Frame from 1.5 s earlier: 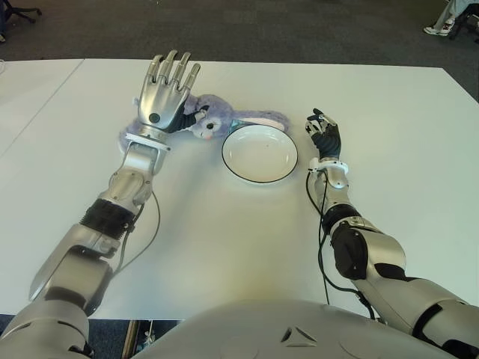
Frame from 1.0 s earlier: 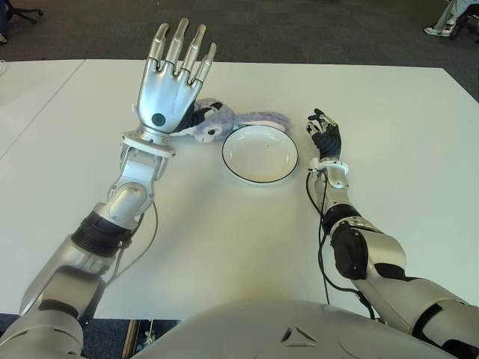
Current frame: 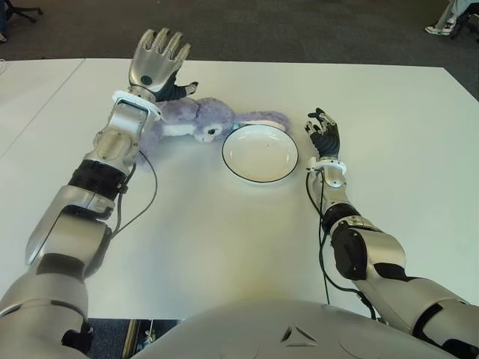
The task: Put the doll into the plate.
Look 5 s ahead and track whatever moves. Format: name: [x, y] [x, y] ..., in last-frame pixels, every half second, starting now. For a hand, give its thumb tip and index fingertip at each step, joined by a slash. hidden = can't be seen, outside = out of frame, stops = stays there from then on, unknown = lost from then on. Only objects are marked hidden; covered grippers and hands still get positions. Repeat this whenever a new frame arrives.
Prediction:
purple plush rabbit doll: [196, 124] [197, 124] [197, 124] [198, 124] [199, 127] [199, 135] [198, 140] [196, 145] [195, 146] [195, 141] [196, 133]
white plate with dark rim: [260, 154] [257, 153] [255, 153] [253, 152] [255, 153] [261, 158] [262, 163] [262, 167] [262, 170] stops
left robot hand: [197, 84]/[188, 45] [195, 89]/[188, 56] [193, 95]/[187, 67] [192, 100]/[187, 78] [198, 107]/[195, 86] [203, 123]/[207, 104] [205, 134]/[209, 113] [205, 142]/[208, 119] [205, 145]/[205, 121] [204, 140]/[199, 114] [204, 130]/[196, 110]
right robot hand: [306, 125]/[317, 109] [299, 122]/[315, 104] [292, 119]/[314, 99] [285, 117]/[312, 93] [297, 115]/[320, 96] [307, 117]/[321, 98] [314, 119]/[325, 97] [320, 120]/[330, 97] [324, 121]/[333, 97] [327, 121]/[335, 98] [332, 120]/[340, 97]

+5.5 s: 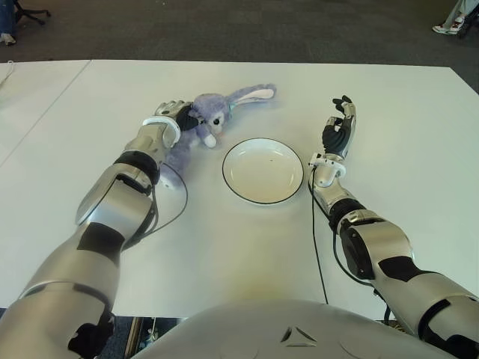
purple plush rabbit doll: [198, 126] [194, 124] [190, 122] [186, 120] [165, 111] [144, 73] [142, 60] [169, 60] [195, 60] [223, 67] [245, 80]
left robot hand: [204, 121]/[193, 105] [196, 117]/[186, 103] [188, 113]/[179, 101] [180, 109]/[171, 99] [159, 95]/[151, 86] [141, 46]/[131, 34] [146, 31]/[135, 15] [175, 29]/[167, 12] [203, 27]/[199, 9] [232, 36]/[232, 19] [256, 50]/[261, 33]

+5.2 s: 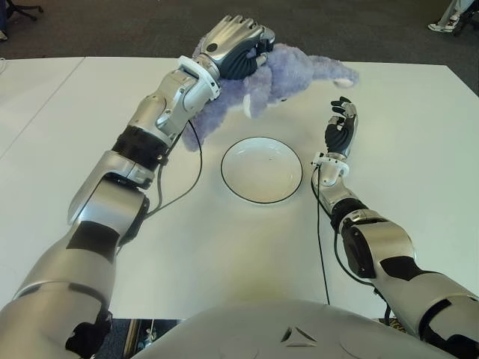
purple plush rabbit doll: [253, 85] [254, 99] [255, 108] [254, 119] [259, 136] [263, 144] [265, 145] [268, 144] [267, 142] [264, 141] [262, 140]
left robot hand: [265, 56]/[272, 40] [269, 73]/[279, 57] [271, 84]/[281, 69] [270, 96]/[278, 82] [272, 117]/[279, 105] [273, 125]/[279, 114] [275, 126]/[280, 116] [278, 124]/[281, 115] [275, 122]/[280, 113] [275, 124]/[282, 102] [280, 129]/[279, 90]

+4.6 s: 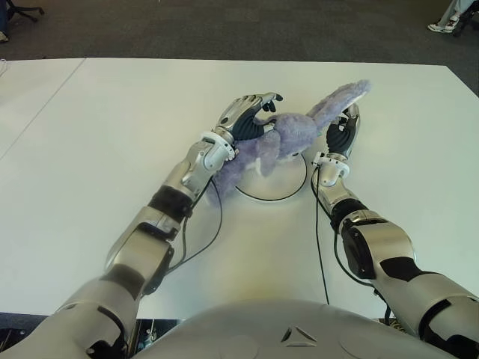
purple plush rabbit doll: [263, 141] [262, 140] [258, 139] [254, 139] [247, 138] [242, 138] [238, 138] stops
white plate with dark rim: [266, 168] [266, 168] [264, 167] [263, 167] [262, 167] [261, 167] [258, 167] stops
left robot hand: [275, 124]/[282, 99] [281, 130]/[278, 88] [278, 132]/[275, 89] [270, 117]/[265, 73] [258, 79]/[245, 32] [248, 42]/[228, 0] [247, 14]/[220, 0] [234, 3]/[206, 0] [188, 10]/[159, 0] [152, 32]/[123, 0] [153, 82]/[138, 56]
right robot hand: [341, 117]/[345, 99] [339, 117]/[344, 99] [336, 117]/[341, 98] [333, 118]/[338, 98] [330, 118]/[335, 98] [327, 118]/[332, 98] [323, 118]/[328, 97] [319, 118]/[326, 97] stops

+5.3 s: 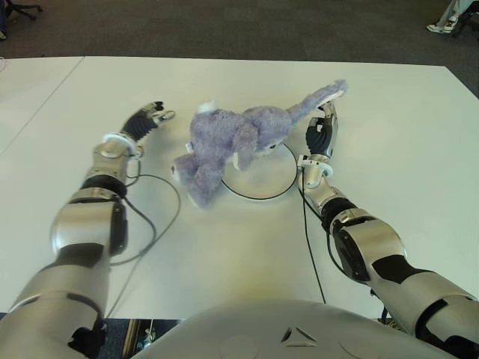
purple plush rabbit doll: [237, 138] [238, 137] [243, 137] [249, 136] [252, 136] stops
white plate with dark rim: [257, 167] [259, 167] [260, 167] [264, 167] [266, 168] stops
left robot hand: [174, 114]/[162, 104] [188, 109]/[175, 101] [196, 109]/[183, 102] [205, 111]/[196, 104] [205, 113]/[196, 106] [200, 112]/[193, 106] [195, 110]/[189, 106] [202, 115]/[190, 106] [205, 122]/[190, 107] [206, 126]/[190, 107] [207, 129]/[190, 107]
right robot hand: [319, 118]/[326, 97] [321, 118]/[328, 98] [319, 120]/[329, 101] [317, 121]/[329, 102] [315, 119]/[329, 106] [308, 125]/[327, 109] [300, 132]/[325, 112] [297, 133]/[321, 112] [296, 131]/[319, 111] [298, 128]/[320, 110] [301, 124]/[321, 110]

